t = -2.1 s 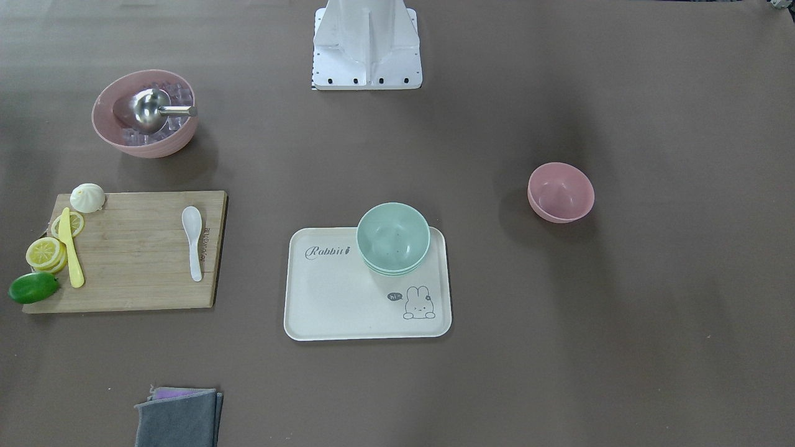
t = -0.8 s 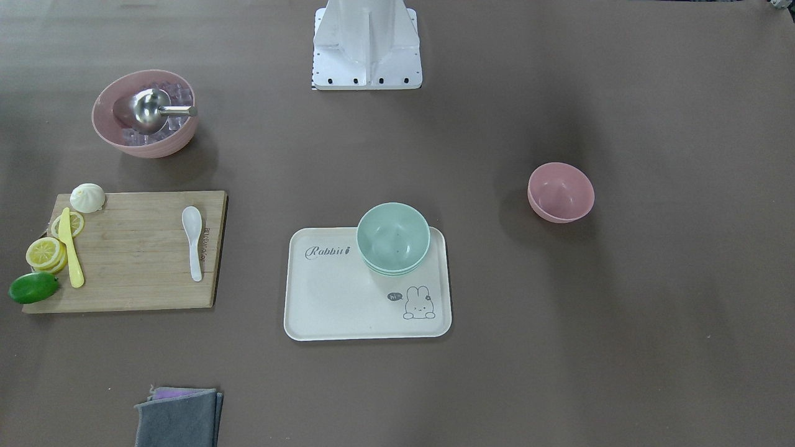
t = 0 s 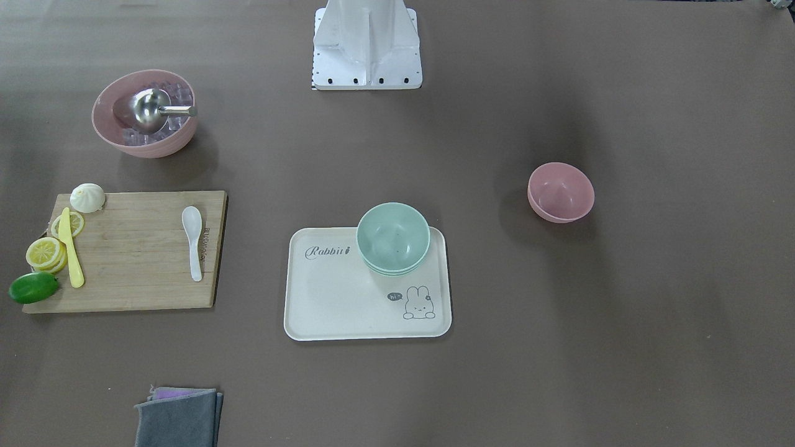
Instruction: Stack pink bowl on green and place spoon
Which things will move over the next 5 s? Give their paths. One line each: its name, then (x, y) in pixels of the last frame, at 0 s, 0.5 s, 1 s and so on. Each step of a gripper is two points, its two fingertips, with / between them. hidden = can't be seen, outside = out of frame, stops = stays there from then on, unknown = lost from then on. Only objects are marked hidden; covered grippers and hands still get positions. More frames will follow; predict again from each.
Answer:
robot's left gripper: outside outside outside outside outside outside/(779, 198) (704, 196)/(659, 193) (619, 189)/(582, 191) (610, 183)/(575, 185) (594, 186)/(575, 187) (584, 182)/(583, 182)

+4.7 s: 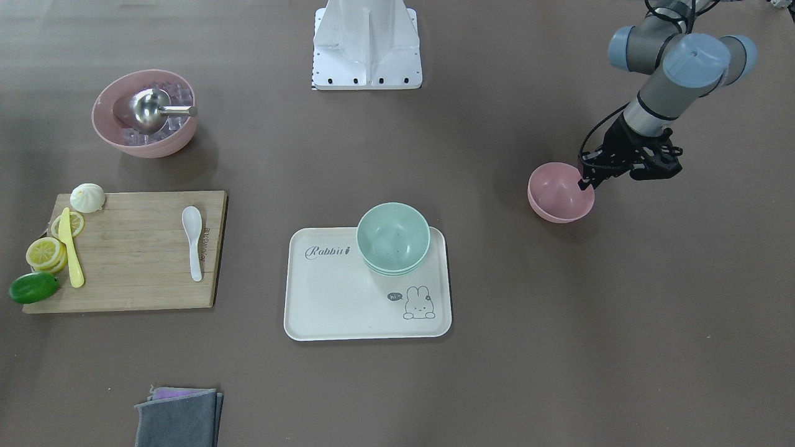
small pink bowl: (560, 192) (563, 181) (575, 190) (579, 195) (574, 199) (572, 202) (570, 204) (551, 205) (529, 206) (464, 214) (424, 220)
white spoon: (193, 238) (193, 238) (193, 238) (193, 238) (193, 238) (193, 238) (193, 238) (185, 242) (176, 247) (138, 253) (118, 256)
robot's left gripper: (588, 187)/(581, 187) (596, 175)/(595, 175) (618, 181)/(616, 181) (607, 189)/(606, 189) (605, 196)/(603, 197) (603, 197)/(601, 197) (602, 197)/(601, 197) (603, 197)/(601, 197) (571, 198)/(570, 198) (477, 208)/(476, 209) (430, 223)/(429, 223)
robot's right gripper: outside outside (8, 217)/outside (154, 236)/(100, 243) (201, 242)/(155, 250) (209, 253)/(169, 260) (208, 259)/(183, 265) (204, 261)/(193, 263) (189, 270)/(179, 271) (130, 283)/(120, 284) (116, 286)/(106, 287)

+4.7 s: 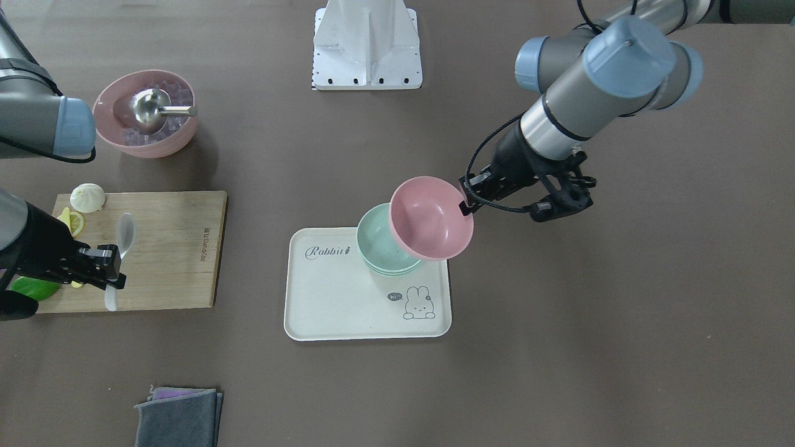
small pink bowl: (431, 219) (417, 221) (403, 224) (393, 227) (393, 231) stops
white spoon: (119, 256) (117, 256) (115, 257) (130, 251) (209, 224) (279, 207) (326, 217) (374, 228) (386, 243) (388, 253) (388, 253)
robot's left gripper: (447, 216)/(445, 217) (425, 222)/(423, 222) (424, 219)/(422, 219) (426, 220)/(424, 220) (466, 215)/(431, 223) (623, 228)/(586, 233) (683, 226)/(643, 227) (686, 225)/(647, 226) (687, 226)/(648, 227) (742, 218)/(703, 221) outside
robot's right gripper: (118, 285)/(108, 286) (116, 286)/(106, 287) (117, 286)/(107, 287) (118, 285)/(108, 286) (146, 273)/(135, 274) (319, 229)/(308, 230) (385, 240)/(375, 241) (392, 258)/(382, 259) (406, 254)/(369, 258) (349, 226)/(295, 230) (92, 227)/(19, 231)

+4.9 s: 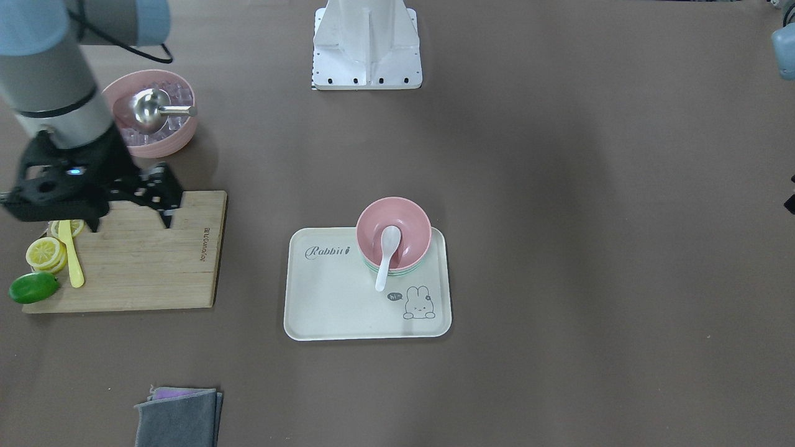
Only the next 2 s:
robot's left gripper: outside/(790, 210) outside outside stops
robot's right gripper: (159, 227)/(92, 230) outside outside outside outside

